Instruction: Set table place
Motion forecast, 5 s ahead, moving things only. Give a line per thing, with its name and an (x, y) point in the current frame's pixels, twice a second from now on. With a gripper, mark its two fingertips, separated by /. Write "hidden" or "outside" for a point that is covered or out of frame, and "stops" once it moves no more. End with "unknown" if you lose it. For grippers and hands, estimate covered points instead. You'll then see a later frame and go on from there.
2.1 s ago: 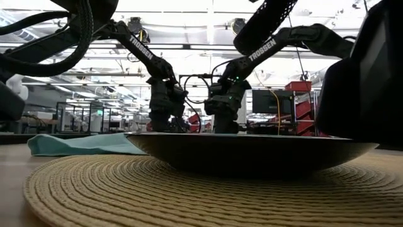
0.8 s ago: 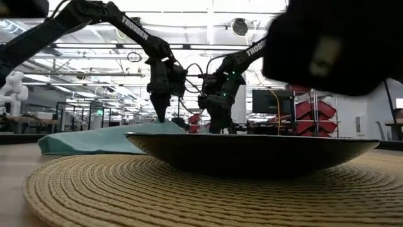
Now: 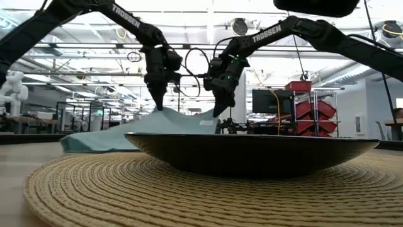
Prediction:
light teal cloth napkin: (154, 134) (170, 129) (174, 128) (176, 126) (176, 126) (173, 124) (169, 122) (168, 124) (168, 127) (166, 130) (165, 130)
black plate: (252, 153) (248, 153) (241, 151) stops
round woven placemat: (224, 189) (227, 187) (232, 185) stops
robot's left gripper: (161, 110)/(161, 110) (160, 107)/(160, 107) (165, 106)/(165, 106) (165, 106)/(165, 106) (162, 107)/(162, 107) (156, 101)/(156, 101) (153, 92)/(153, 92) (140, 107)/(140, 107) (140, 113)/(140, 113) (135, 122)/(135, 122) (139, 115)/(139, 115)
robot's right gripper: (215, 117)/(215, 117) (214, 104)/(214, 104) (214, 101)/(214, 101) (216, 100)/(216, 100) (211, 99)/(211, 99) (209, 100)/(209, 100) (204, 78)/(204, 78) (207, 99)/(207, 99) (210, 104)/(210, 104) (204, 110)/(204, 110) (197, 108)/(197, 108)

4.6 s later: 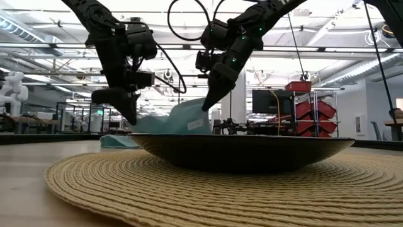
light teal cloth napkin: (166, 130) (164, 129) (164, 130) (163, 131) (162, 133) (159, 137) (156, 140) stops
robot's left gripper: (135, 124)/(135, 124) (135, 114)/(135, 114) (127, 123)/(127, 123) (127, 124)/(127, 124) (127, 124)/(125, 124) (119, 127)/(109, 127) (112, 111)/(102, 110) (136, 115)/(130, 116) (132, 140)/(126, 141) (152, 122)/(150, 123) (154, 143)/(153, 145)
robot's right gripper: (203, 111)/(203, 111) (197, 108)/(197, 108) (200, 109)/(200, 109) (206, 123)/(206, 123) (202, 119)/(202, 120) (205, 117)/(204, 120) (201, 115)/(199, 118) (191, 108)/(190, 111) (192, 109)/(191, 112) (196, 114)/(196, 117) (204, 125)/(206, 128)

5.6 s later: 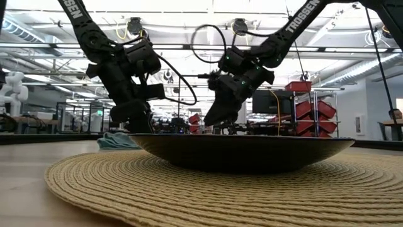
light teal cloth napkin: (155, 142) (152, 142) (150, 143) (149, 143) (149, 142) (151, 139) (153, 138) (151, 139) (150, 141) (147, 141) (146, 141)
robot's left gripper: (156, 146)/(154, 148) (150, 150)/(147, 153) (147, 153)/(143, 156) (146, 154)/(142, 156) (146, 154)/(142, 156) (146, 154)/(142, 156) (146, 154)/(142, 156) (146, 154)/(142, 156) (145, 154)/(141, 157) (142, 156)/(137, 158) (141, 156)/(136, 159)
robot's right gripper: (204, 123)/(205, 126) (209, 128)/(212, 131) (208, 134)/(212, 135) (205, 142)/(208, 144) (204, 140)/(204, 140) (196, 120)/(196, 120) (193, 114)/(193, 114) (204, 122)/(205, 123) (206, 126)/(210, 130) (203, 140)/(207, 145) (197, 138)/(202, 144)

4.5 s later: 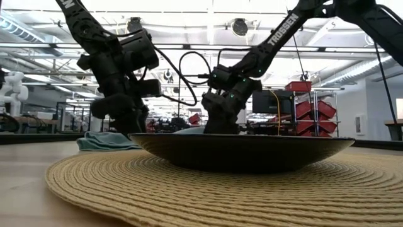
robot's left gripper: (142, 156)/(137, 158) (141, 156)/(136, 159) (142, 156)/(136, 159) (142, 156)/(136, 159) (145, 155)/(139, 158) (146, 154)/(141, 157) (146, 154)/(141, 158) (146, 154)/(141, 157) (149, 150)/(154, 150) (144, 125)/(149, 125) (101, 132)/(100, 135)
robot's right gripper: (203, 140)/(207, 145) (197, 138)/(202, 144) (199, 143)/(201, 145) (194, 122)/(194, 122) (185, 119)/(185, 119) (171, 112)/(171, 112) (178, 114)/(179, 117) (196, 103)/(199, 108) (224, 92)/(227, 98) (222, 100)/(223, 107) (194, 84)/(195, 94)

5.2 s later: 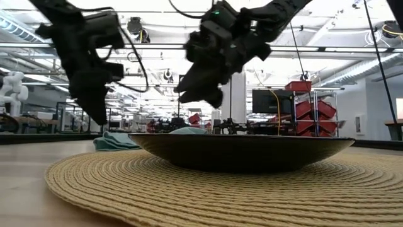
light teal cloth napkin: (152, 141) (152, 141) (152, 141) (152, 141) (152, 141) (153, 140) (154, 140) (158, 140) (168, 140) (177, 140) (186, 140)
robot's left gripper: (102, 126)/(105, 126) (111, 126)/(120, 117) (109, 143)/(119, 134) (117, 141)/(126, 132) (127, 145)/(135, 136) (141, 141)/(141, 141) (147, 145)/(147, 145) (144, 147)/(144, 147) (161, 135)/(161, 135) (181, 140)/(181, 140) (183, 139)/(183, 139)
robot's right gripper: (176, 92)/(178, 102) (139, 111)/(145, 115) (113, 120)/(123, 123) (90, 113)/(105, 121) (84, 112)/(99, 120) (107, 127)/(119, 130) (143, 136)/(147, 136) (177, 154)/(179, 153) (185, 163)/(188, 162) (201, 162)/(204, 161) (210, 159)/(213, 158)

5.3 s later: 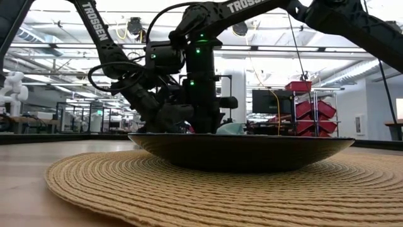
robot's left gripper: (178, 142)/(178, 142) (174, 145)/(174, 145) (171, 147)/(171, 147) (171, 147)/(171, 147) (171, 147)/(171, 147) (171, 148)/(171, 148) (171, 148)/(171, 148) (171, 148)/(171, 148) (166, 137)/(166, 137) (159, 138)/(166, 131) (157, 130)/(164, 124)
robot's right gripper: (208, 155)/(210, 154) (206, 129)/(209, 127) (224, 147)/(227, 144) (221, 124)/(224, 123) (170, 80)/(175, 82) (103, 53)/(111, 62) (109, 87)/(119, 93) (115, 101)/(124, 105) (117, 85)/(125, 88) (156, 100)/(162, 100) (207, 109)/(212, 106)

